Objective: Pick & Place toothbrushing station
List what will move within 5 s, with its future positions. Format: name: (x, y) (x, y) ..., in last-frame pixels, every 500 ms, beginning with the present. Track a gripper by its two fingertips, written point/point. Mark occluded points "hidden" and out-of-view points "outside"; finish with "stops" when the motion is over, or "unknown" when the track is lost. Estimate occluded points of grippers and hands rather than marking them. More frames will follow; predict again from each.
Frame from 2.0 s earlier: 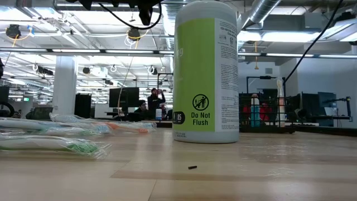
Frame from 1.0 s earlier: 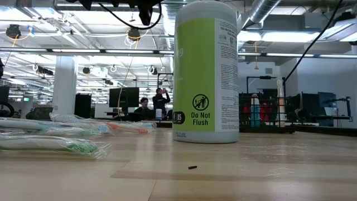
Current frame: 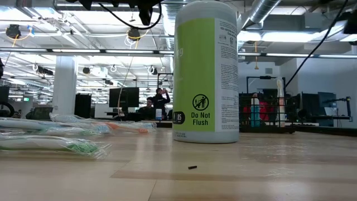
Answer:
small blue mouthwash bottle: hidden (291, 65) (278, 74) (270, 73) (270, 85) (266, 93) (268, 102) (265, 102) (264, 112) stops
robot's right gripper: outside (295, 49)/(296, 53) (278, 61)/(281, 63) (270, 61)/(273, 63) (269, 75)/(272, 76) (265, 84)/(268, 84) (265, 91)/(268, 92) (264, 91)/(267, 92) (263, 104)/(267, 104) (260, 103)/(264, 103) (259, 102)/(265, 103)

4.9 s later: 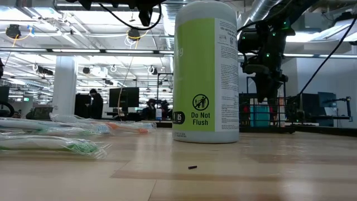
wrapped purple toothbrush: (73, 123) (73, 123) (73, 123) (73, 123) (73, 123) (73, 123) (73, 123) (73, 123) (74, 119) (87, 106) (109, 52)
wrapped orange toothbrush: (103, 124) (103, 124) (103, 124) (103, 124) (103, 124) (103, 124) (104, 124) (105, 124) (113, 121) (130, 128) (134, 131)
robot's left gripper: outside (171, 5)/(171, 4) (145, 43)/(145, 42) (108, 81)/(109, 80) (88, 112)/(91, 109) (91, 120)/(95, 116) (87, 129)/(91, 126) (93, 125)/(93, 125) (100, 119)/(100, 119) (117, 99)/(117, 99) (125, 39)/(125, 39)
robot's right gripper: (259, 103)/(265, 103) (256, 82)/(261, 84) (249, 61)/(250, 65) (253, 66)/(254, 71) (258, 65)/(257, 70) (257, 64)/(257, 69) (256, 64)/(256, 68) (257, 66)/(257, 71) (252, 65)/(252, 69) (246, 67)/(246, 70) (223, 47)/(225, 49)

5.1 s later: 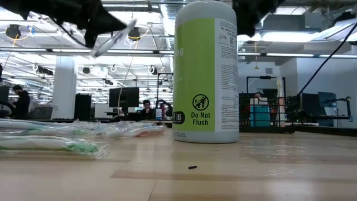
wrapped purple toothbrush: (114, 39) (126, 13) (149, 4) (163, 4) (166, 4) (167, 3) (165, 5) (165, 7) (173, 6) (184, 2) hidden
robot's left gripper: (127, 27)/(127, 27) outside outside outside outside outside outside outside outside outside outside
robot's right gripper: (216, 32)/(217, 36) outside/(204, 4) outside outside outside outside outside outside outside outside (216, 10)/(216, 10)

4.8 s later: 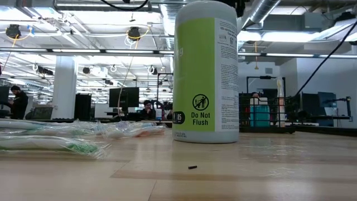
wrapped purple toothbrush: hidden (235, 27) (242, 55) (247, 71) (240, 81) (239, 90) (241, 93) (243, 95) hidden hidden hidden
robot's left gripper: outside outside outside outside outside (162, 0)/outside (159, 11)/(160, 11) (159, 12)/(160, 12) (159, 12)/(160, 12) (158, 18)/(158, 18) (147, 47)/(147, 47)
robot's right gripper: outside (234, 28)/(234, 28) (244, 51)/(244, 51) (247, 58)/(247, 58) (239, 69)/(239, 69) (237, 78)/(237, 78) (242, 86)/(242, 86) (241, 88)/(241, 88) (239, 89)/(240, 89) (238, 79)/(243, 81) (238, 52)/(241, 57)

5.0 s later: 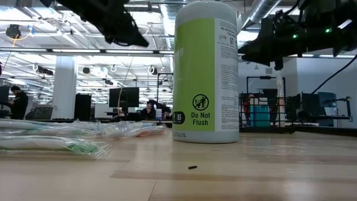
wrapped green toothbrush: (97, 127) (97, 127) (97, 127) (97, 127) (97, 127) (96, 126) (106, 88) (126, 51) (141, 21) (160, 12) (178, 5)
robot's left gripper: (147, 47)/(147, 47) (125, 82)/(125, 82) (113, 97)/(115, 96) (106, 119)/(108, 120) (102, 127)/(103, 128) (104, 125)/(104, 125) (117, 81)/(118, 81) (137, 44)/(137, 44) (150, 8)/(150, 8) outside outside
robot's right gripper: (238, 52)/(241, 57) (239, 42)/(241, 48) (241, 39)/(242, 45) (242, 37)/(242, 44) (242, 38)/(242, 44) (242, 38)/(242, 44) (242, 40)/(242, 46) (242, 30)/(242, 36) (239, 6)/(238, 13) outside/(237, 5) outside/(237, 3)

